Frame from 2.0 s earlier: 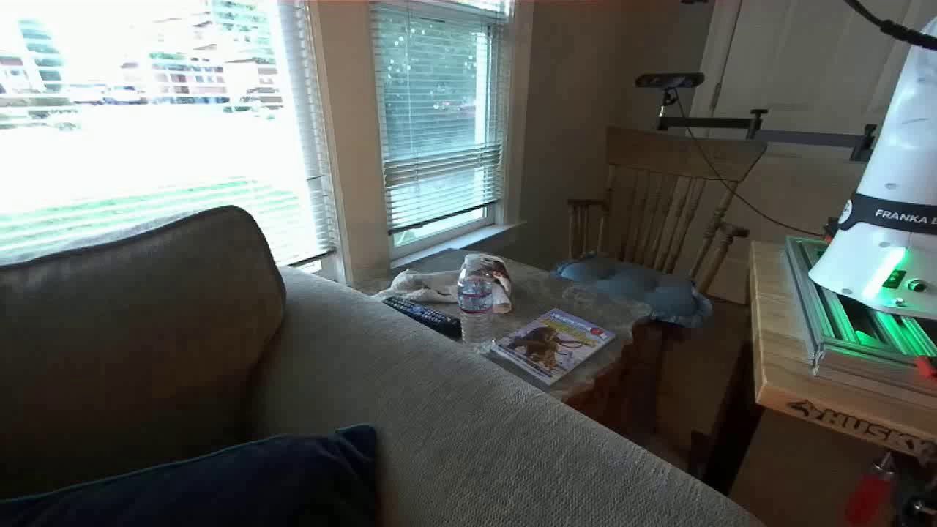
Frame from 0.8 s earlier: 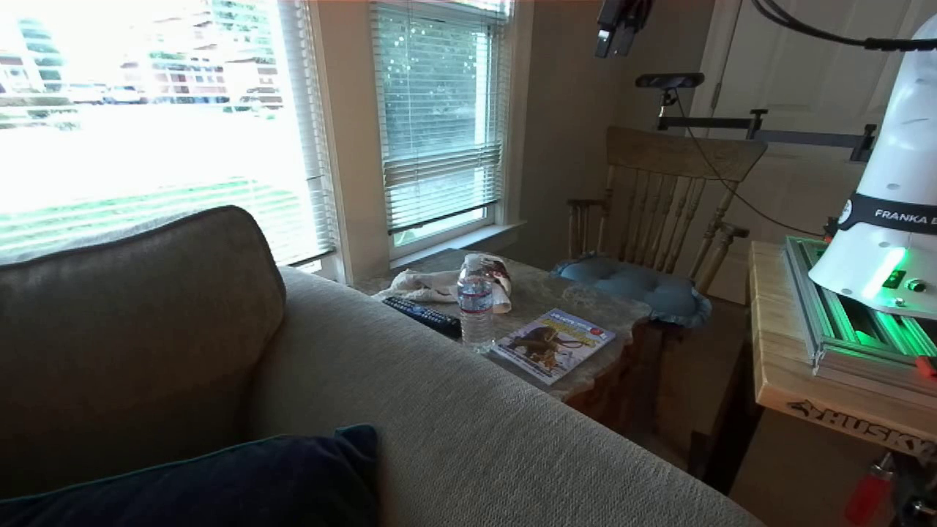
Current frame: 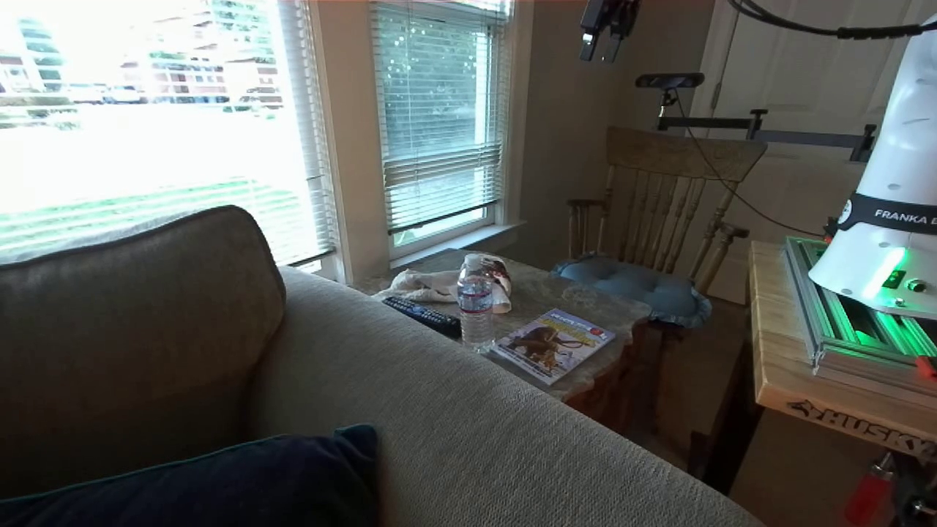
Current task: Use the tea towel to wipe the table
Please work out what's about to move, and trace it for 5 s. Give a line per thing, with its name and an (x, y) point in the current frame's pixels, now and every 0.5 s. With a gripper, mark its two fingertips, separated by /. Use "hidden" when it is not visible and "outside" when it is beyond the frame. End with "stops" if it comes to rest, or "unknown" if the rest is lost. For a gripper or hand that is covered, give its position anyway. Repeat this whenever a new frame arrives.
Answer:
gripper: (606, 60)/(584, 60) (569, 96)/(541, 96) (532, 127)/(502, 127) (521, 134)/(490, 134) (522, 153)/(493, 158) (508, 182)/(483, 191) (496, 211)/(473, 220) (491, 219)/(470, 230) (495, 225)/(475, 237) (496, 247)/(479, 261) (491, 261)/(476, 276)

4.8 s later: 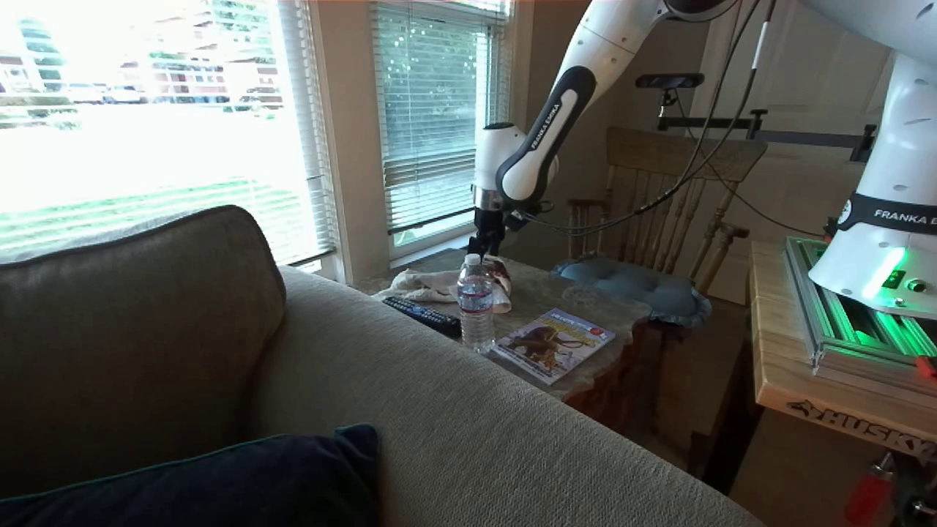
white patterned tea towel: (457, 284) (457, 286) (457, 287) (455, 285) (450, 276) (447, 257) (471, 246) (499, 237) (524, 254) (526, 274) (518, 284)
gripper: (493, 257)/(477, 272) (485, 268)/(475, 278) (478, 273)/(475, 275) (476, 269)/(475, 271) (467, 246)/(465, 248) (464, 216)/(461, 217) (480, 186)/(477, 187) (512, 189)/(510, 190) (538, 211)/(536, 213) (538, 247)/(536, 249) (516, 271)/(515, 273)

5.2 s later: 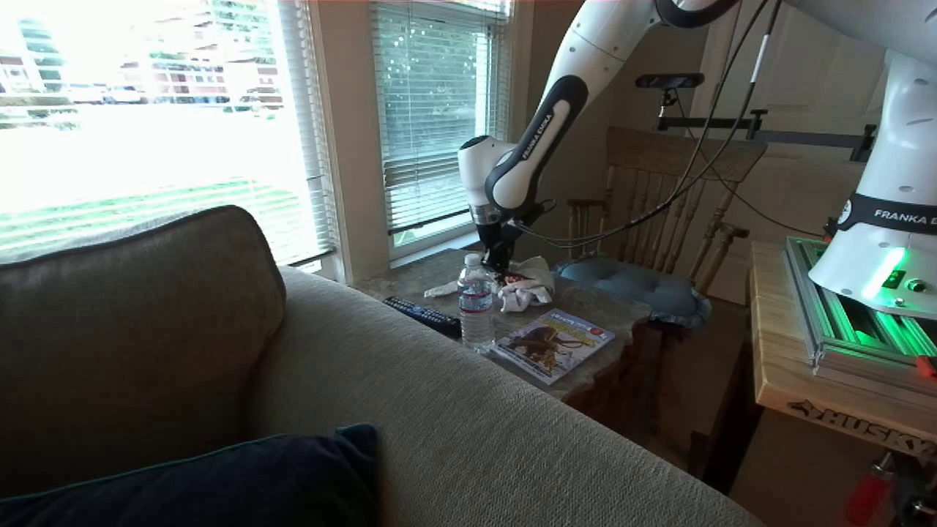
white patterned tea towel: (511, 285) (475, 280) (444, 280) (435, 267) (445, 249) (482, 248) (520, 247) (527, 263) (523, 274) (513, 279) (497, 283)
gripper: (506, 278)/(504, 280) (474, 276)/(472, 277) (447, 262)/(444, 264) (434, 238)/(431, 238) (454, 214)/(451, 214) (498, 207)/(496, 208) (532, 207)/(531, 209) (539, 226)/(538, 229) (529, 257)/(528, 260) (510, 277)/(509, 280) (485, 283)/(483, 285)

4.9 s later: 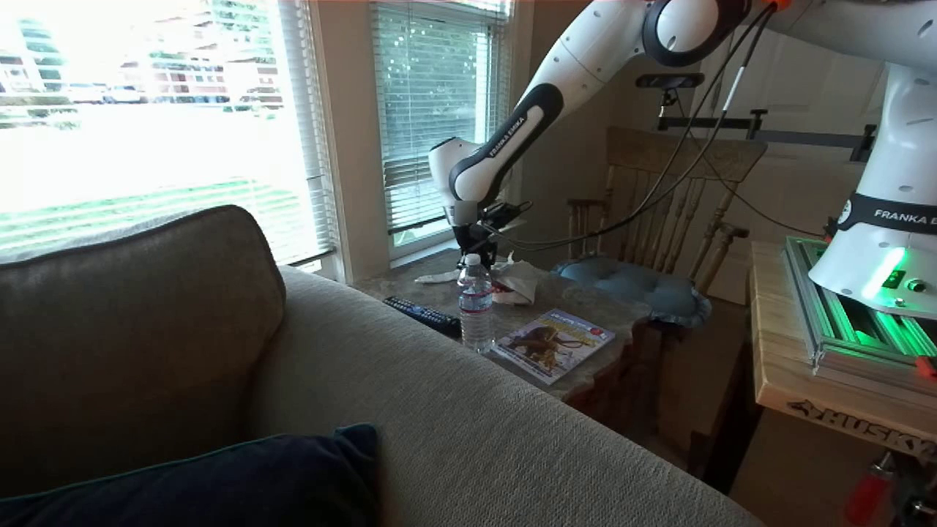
white patterned tea towel: (501, 283) (472, 284) (452, 278) (439, 260) (462, 247) (497, 247) (526, 257) (528, 271) (517, 279) (496, 282) (473, 276)
gripper: (489, 284)/(487, 286) (460, 277)/(458, 279) (436, 260)/(433, 261) (432, 228)/(429, 229) (463, 209)/(460, 210) (511, 206)/(510, 208) (542, 218)/(541, 220) (540, 245)/(539, 247) (516, 271)/(515, 273) (482, 275)/(480, 277) (445, 258)/(442, 259)

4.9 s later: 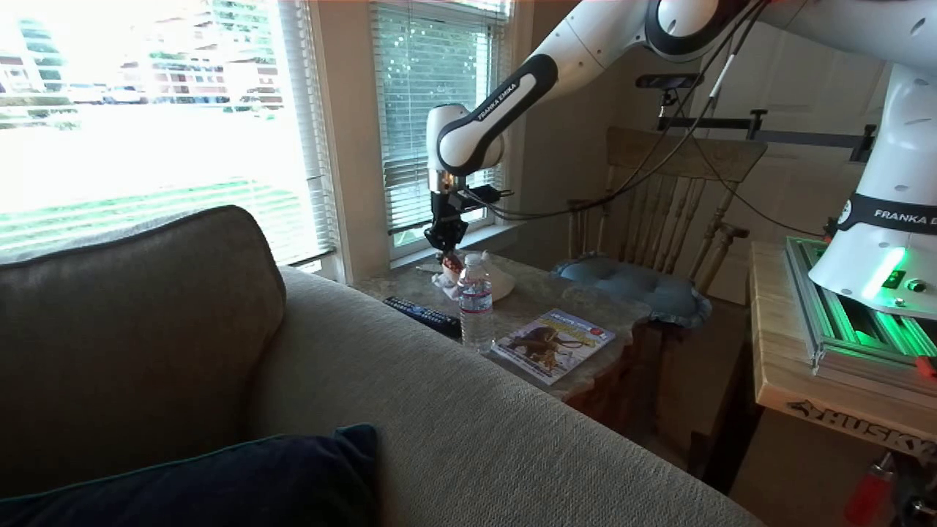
white patterned tea towel: (473, 278) (475, 259) (476, 240) (488, 230) (515, 245) (524, 267) (515, 281) (499, 281) (481, 282) stops
gripper: (449, 262)/(447, 263) (426, 232)/(424, 233) (437, 193)/(435, 193) (488, 181)/(486, 182) (528, 201)/(527, 203) (531, 239)/(530, 241) (506, 271)/(505, 273) (476, 274)/(474, 276) (455, 266)/(451, 268) (457, 255)/(440, 262) (464, 234)/(440, 243)

